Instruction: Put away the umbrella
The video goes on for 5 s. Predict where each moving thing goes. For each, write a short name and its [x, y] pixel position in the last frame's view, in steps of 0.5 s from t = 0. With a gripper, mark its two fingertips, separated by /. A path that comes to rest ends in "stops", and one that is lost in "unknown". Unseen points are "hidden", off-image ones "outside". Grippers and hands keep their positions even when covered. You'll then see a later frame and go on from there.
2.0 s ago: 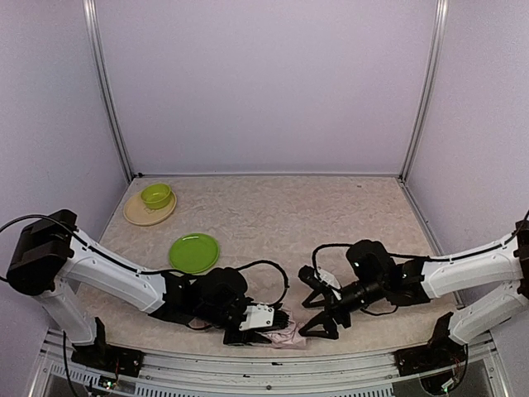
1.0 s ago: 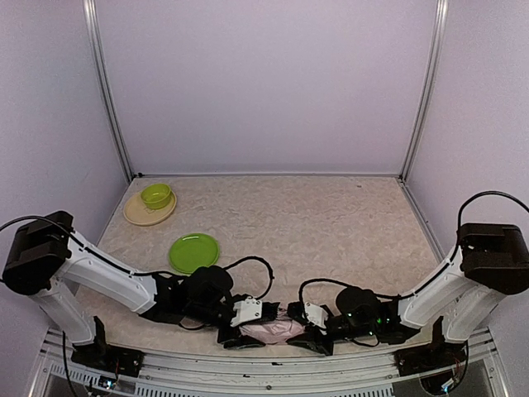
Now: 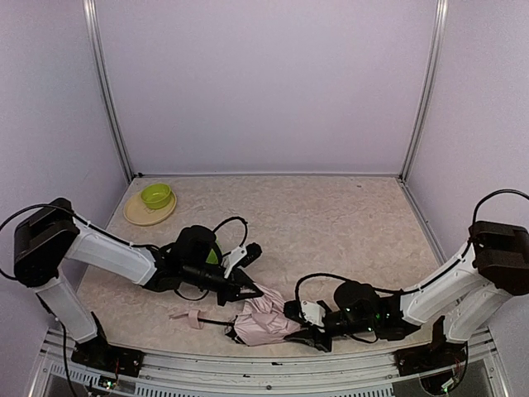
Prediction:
pink folding umbrella: [255, 319] [256, 323] [257, 315] [259, 312] [264, 315] [266, 313] [275, 313] [279, 310] [279, 311] [279, 311] [279, 316]
robot's left gripper: [261, 291]/[261, 291] [262, 296]/[266, 305] [226, 245]/[250, 267] [222, 243]/[242, 264] [267, 279]/[272, 323] [277, 311]/[272, 340] [287, 308]/[285, 328] [289, 308]/[289, 318] [289, 307]/[289, 319] [288, 306]/[289, 323] [288, 312]/[288, 329]
robot's right gripper: [285, 339]/[286, 328] [291, 341]/[292, 331] [286, 331]/[289, 323] [290, 337]/[292, 331] [292, 336]/[295, 332] [293, 337]/[297, 334] [311, 317]/[320, 311] [319, 280]/[323, 266] [307, 304]/[315, 291] [308, 304]/[308, 303] [331, 287]/[331, 287]

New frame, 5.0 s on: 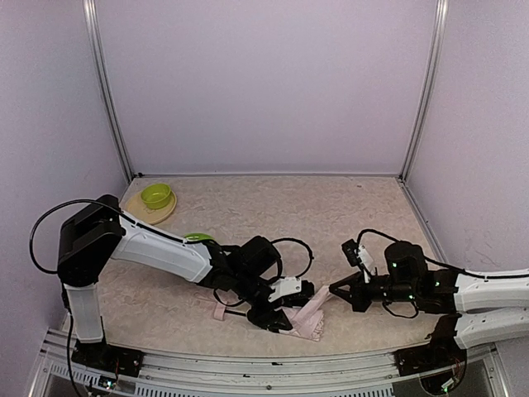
pink folding umbrella: [279, 316] [281, 310] [280, 309] [279, 309] [279, 309] [279, 310] [281, 293] [277, 269] stops
robot's left gripper: [288, 312]/[288, 329] [289, 315]/[289, 330] [289, 316]/[289, 329] [289, 315]/[289, 330] [290, 315]/[289, 330] [289, 315]/[289, 331] [291, 294]/[294, 305] [282, 269]/[287, 275] [277, 265]/[282, 273] stops
robot's right gripper: [331, 287]/[331, 287] [335, 257]/[335, 257] [324, 240]/[328, 240] [324, 259]/[334, 257] [318, 250]/[332, 247] [311, 271]/[321, 267] [329, 246]/[330, 246] [323, 285]/[325, 285] [334, 287]/[344, 288] [316, 248]/[330, 241] [310, 254]/[319, 244]

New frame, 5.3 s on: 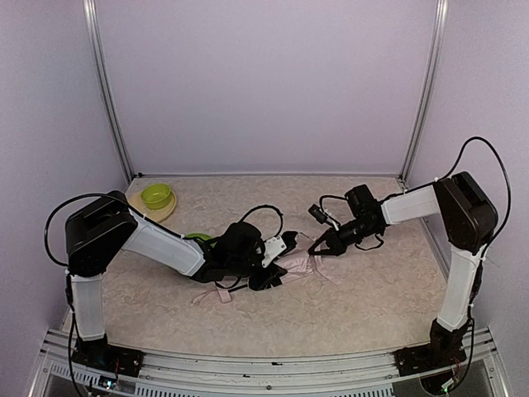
pink folding umbrella: [277, 271] [277, 274] [271, 278] [269, 277] [271, 284] [274, 289] [277, 289] [279, 289] [279, 290] [279, 287] [280, 282]
robot's left gripper: [279, 266]/[284, 275] [277, 261]/[282, 268] [277, 267]/[281, 273] [277, 266]/[281, 273] [275, 271]/[278, 279] [281, 284]/[282, 292] [281, 283]/[282, 291] [281, 283]/[282, 291] [280, 282]/[282, 290] [280, 282]/[282, 290] [285, 290]/[286, 297]
robot's right gripper: [311, 252]/[311, 251] [306, 282]/[306, 282] [294, 327]/[297, 326] [299, 327]/[311, 319] [318, 273]/[337, 263] [325, 279]/[342, 269] [286, 317]/[302, 307] [289, 311]/[289, 311] [290, 336]/[290, 336] [298, 264]/[298, 264] [306, 208]/[306, 208]

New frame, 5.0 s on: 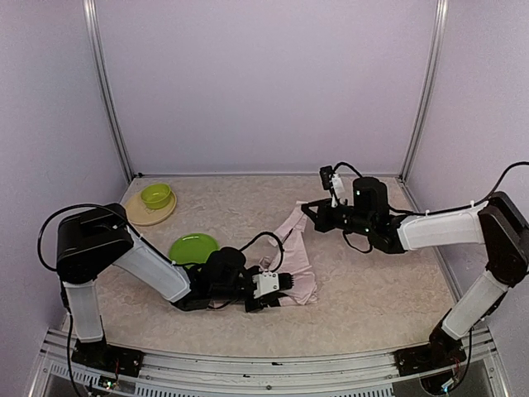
pink folding umbrella: [279, 281] [283, 289] [282, 288] [281, 288] [281, 288] [273, 289] [265, 283] [267, 292] [269, 305] [271, 299] [277, 290]
robot's left gripper: [284, 288]/[285, 296] [289, 296]/[289, 303] [298, 291]/[297, 296] [291, 294]/[291, 297] [290, 295]/[290, 298] [275, 287]/[276, 296] [235, 254]/[250, 272] [258, 285]/[263, 323] [272, 292]/[273, 327] [279, 305]/[278, 317] [283, 299]/[284, 307]
robot's right gripper: [304, 207]/[304, 207] [302, 222]/[313, 221] [314, 240]/[333, 217] [317, 310]/[318, 270] [299, 312]/[296, 281] [288, 301]/[287, 293] [280, 293]/[281, 287] [276, 299]/[277, 296] [283, 316]/[283, 314] [293, 298]/[296, 295] [321, 276]/[329, 255]

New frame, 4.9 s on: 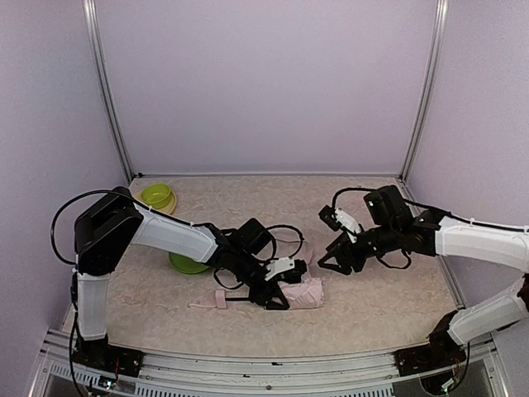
pink folding umbrella: [277, 292] [276, 291] [275, 292] [269, 294] [264, 293] [264, 304] [265, 308] [268, 302] [269, 299] stops
robot's left gripper: [284, 300]/[285, 309] [283, 300]/[284, 306] [283, 301]/[284, 308] [269, 292]/[272, 311] [235, 237]/[252, 260] [266, 278]/[267, 317] [277, 306]/[274, 338] [283, 306]/[283, 319] [283, 307]/[283, 315] stops
robot's right gripper: [319, 264]/[328, 251] [309, 316]/[309, 281] [297, 305]/[295, 286] [287, 308]/[286, 294] [282, 310]/[282, 298] [284, 321]/[283, 316] [284, 320]/[284, 317] [299, 294]/[303, 290] [320, 299]/[324, 272] [302, 315]/[299, 286] [290, 306]/[290, 300]

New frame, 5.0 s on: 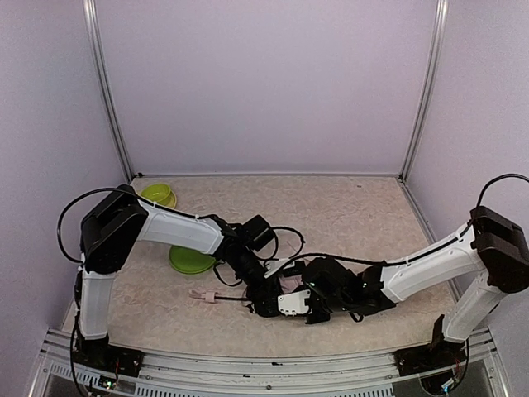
pink folding umbrella: [266, 299] [265, 297] [264, 300] [265, 306] [266, 308] [268, 303] [248, 292] [246, 280] [246, 279] [248, 283] [271, 296]
robot's left gripper: [281, 307]/[281, 315] [246, 269]/[256, 287] [255, 259]/[263, 295] [275, 297]/[272, 334] [284, 302]/[281, 327] [284, 307]/[283, 318] [257, 287]/[259, 297] [257, 270]/[258, 279] [255, 266]/[256, 275] [253, 269]/[256, 277] [284, 283]/[286, 292]
robot's right gripper: [292, 307]/[291, 299] [288, 312]/[287, 303] [285, 307]/[286, 301] [292, 319]/[292, 315] [296, 315]/[296, 313] [303, 288]/[306, 282] [317, 269]/[320, 254] [305, 288]/[303, 264] [295, 316]/[291, 298] [287, 312]/[287, 312] [291, 269]/[291, 268]

